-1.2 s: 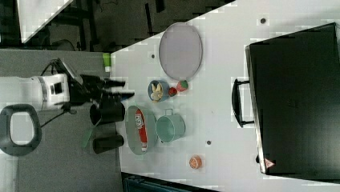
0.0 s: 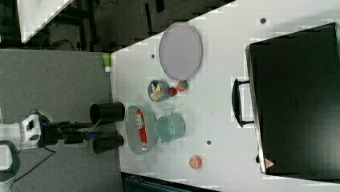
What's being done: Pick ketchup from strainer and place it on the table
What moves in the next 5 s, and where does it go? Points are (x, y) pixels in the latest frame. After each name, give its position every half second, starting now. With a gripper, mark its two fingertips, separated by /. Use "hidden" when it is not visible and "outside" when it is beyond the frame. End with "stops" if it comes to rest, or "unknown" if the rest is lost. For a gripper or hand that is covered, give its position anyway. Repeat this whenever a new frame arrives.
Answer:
red ketchup bottle: (141, 129) (141, 129) (141, 129) (141, 129) (140, 127) (140, 125) (134, 120) (123, 113) (113, 106) (127, 103) (164, 102)
black robot gripper: (94, 125)/(102, 135) (103, 131)/(103, 135) (118, 134)/(116, 136) (136, 135)/(136, 137) (140, 132)/(141, 133) (141, 127)/(143, 129) (137, 122)/(137, 123) (127, 115)/(127, 117) (118, 109)/(116, 111) (132, 106)/(130, 108) (167, 106)/(167, 110)

